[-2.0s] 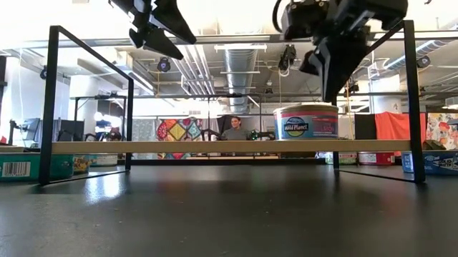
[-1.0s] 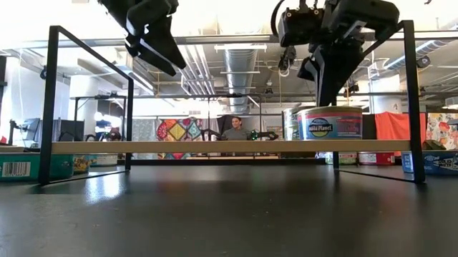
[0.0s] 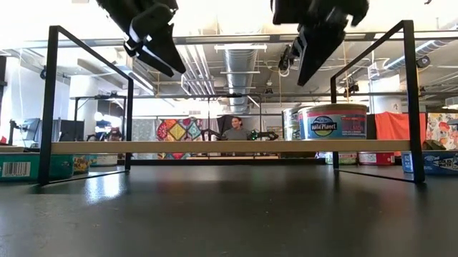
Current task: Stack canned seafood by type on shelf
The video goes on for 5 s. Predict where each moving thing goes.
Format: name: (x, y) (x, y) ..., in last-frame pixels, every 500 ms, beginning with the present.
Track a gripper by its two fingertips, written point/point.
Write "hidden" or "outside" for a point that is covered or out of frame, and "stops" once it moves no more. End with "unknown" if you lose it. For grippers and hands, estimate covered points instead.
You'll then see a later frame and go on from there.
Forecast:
left gripper: (172, 76)/(184, 71) (170, 77)/(181, 73) (167, 78)/(178, 74) (163, 65)/(176, 56) (157, 48)/(172, 33) (119, 35)/(139, 9) (75, 11)/(89, 0) (61, 17)/(57, 0) (49, 59)/(39, 0) (62, 74)/(65, 9) (90, 83)/(96, 24)
right gripper: (299, 84)/(303, 85) (305, 97)/(309, 98) (310, 109)/(315, 109) (314, 81)/(319, 82) (319, 47)/(324, 48) (331, 33)/(346, 39) (348, 26)/(368, 43) (351, 34)/(374, 62) (360, 31)/(385, 66) (372, 38)/(392, 73) (358, 35)/(375, 78)

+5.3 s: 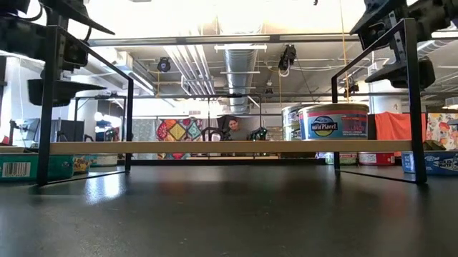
wooden shelf with black metal frame: (232, 121) (232, 121) (232, 121) (232, 122) (231, 124) (230, 126) (229, 130) (231, 132) stops
blue and pink Wild Planet salmon can: (334, 122) (334, 122) (334, 122) (329, 123) (324, 124) (316, 127) (304, 130) (299, 132) stops
green and white seafood can: (303, 116) (303, 116) (303, 116) (300, 116) (298, 117) (294, 119) (288, 123) (286, 125) stops
green and white seafood can: (303, 133) (303, 133) (303, 133) (300, 134) (298, 135) (294, 136) (288, 138) (286, 139) stops
left gripper: (107, 88)/(114, 34) (125, 94)/(136, 47) (132, 82)/(142, 37) (136, 88)/(148, 45) (140, 93)/(153, 53) (146, 101)/(159, 64) (154, 107)/(167, 74) (165, 108)/(179, 79) (167, 105)/(183, 77) (151, 97)/(169, 70) (136, 89)/(155, 62)
right gripper: (350, 34)/(365, 81) (328, 50)/(344, 91) (318, 63)/(339, 98) (312, 61)/(330, 96) (305, 58)/(322, 93) (294, 64)/(310, 97) (284, 78)/(300, 107) (282, 87)/(296, 114) (283, 90)/(298, 115) (288, 89)/(307, 112) (294, 87)/(316, 109)

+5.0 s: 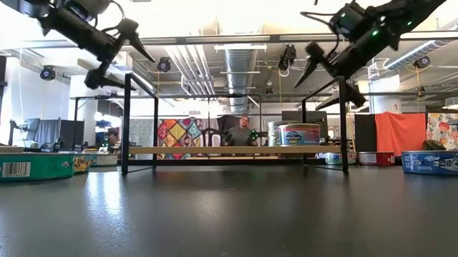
blue and pink Wild Planet salmon can: hidden hidden hidden hidden hidden hidden hidden hidden (457, 161) (436, 162) (409, 164)
left gripper: (136, 89)/(155, 62) (133, 63)/(145, 30) (133, 55)/(140, 18) (133, 38)/(138, 7) (135, 27)/(138, 0) (140, 34)/(145, 0) (150, 44)/(153, 2) (156, 47)/(155, 1) (152, 51)/(146, 0) outside outside
right gripper: (294, 87)/(316, 109) (312, 70)/(339, 94) (312, 61)/(340, 88) (322, 49)/(347, 83) (366, 51)/(391, 85) (434, 93)/(452, 115) (457, 146)/(457, 157) (457, 115)/(457, 126) (457, 121)/(457, 130) (440, 132)/(457, 139) (421, 128)/(457, 134)

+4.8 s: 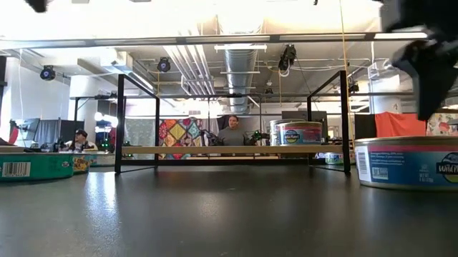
blue and pink Wild Planet salmon can: (415, 163) (400, 164) (382, 165) (333, 170) (282, 176) (284, 173) (285, 171) (301, 171) stops
left gripper: outside outside outside outside (122, 87)/(130, 21) (169, 135)/(185, 112) (216, 183)/(240, 202) (182, 167)/(206, 159) (172, 169)/(217, 145) (147, 197)/(136, 218) (169, 201)/(137, 213)
right gripper: (422, 119)/(457, 125) (420, 142)/(457, 149) (408, 158)/(457, 165) (396, 143)/(428, 147) (388, 128)/(395, 128) (369, 140)/(383, 136) (351, 151)/(371, 144) (370, 163)/(427, 143) (364, 158)/(412, 167) (366, 165)/(418, 180) (379, 180)/(432, 197)

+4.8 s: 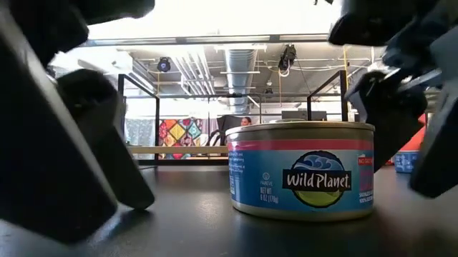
blue and pink Wild Planet salmon can: (301, 171) (309, 170) (314, 170) (314, 170) (314, 170) (314, 170) (308, 163) (299, 153) (291, 144) (285, 62) (277, 52)
left gripper: (148, 203)/(104, 218) (201, 197)/(188, 205) (226, 191)/(249, 194) (212, 192)/(254, 197) (208, 198)/(234, 211) (233, 197)/(268, 219) (246, 185)/(293, 205) (254, 171)/(312, 186) (261, 157)/(331, 168) (261, 82)/(313, 66) (260, 69)/(297, 53)
right gripper: (366, 175)/(424, 193) (398, 188)/(445, 204) (419, 196)/(457, 211) (420, 198)/(457, 211) (423, 198)/(457, 211) (412, 197)/(457, 208) (390, 173)/(443, 181) (366, 144)/(423, 147) (342, 114)/(404, 114) outside (292, 27)/(297, 26)

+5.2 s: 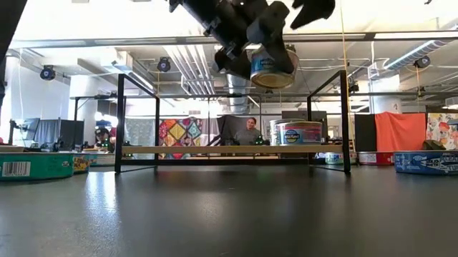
blue and pink Wild Planet salmon can: (274, 68) (278, 90) (287, 95) (293, 102) (296, 107) (296, 109) stops
left gripper: (259, 80)/(291, 71) (263, 100)/(296, 96) (272, 108)/(306, 100) (279, 115)/(313, 108) (280, 121)/(316, 117) (278, 121)/(314, 118) (275, 116)/(309, 112) (264, 110)/(294, 107) (243, 112)/(269, 114) (212, 100)/(235, 102) (184, 82)/(208, 79)
right gripper: (292, 27)/(297, 26) (290, 54)/(295, 55) (287, 69)/(292, 70) (288, 84)/(293, 85) (292, 96)/(297, 97) (294, 99)/(299, 99) (298, 98)/(303, 99) (298, 94)/(303, 95) (292, 86)/(296, 87) (292, 94)/(296, 95) (300, 101)/(305, 102)

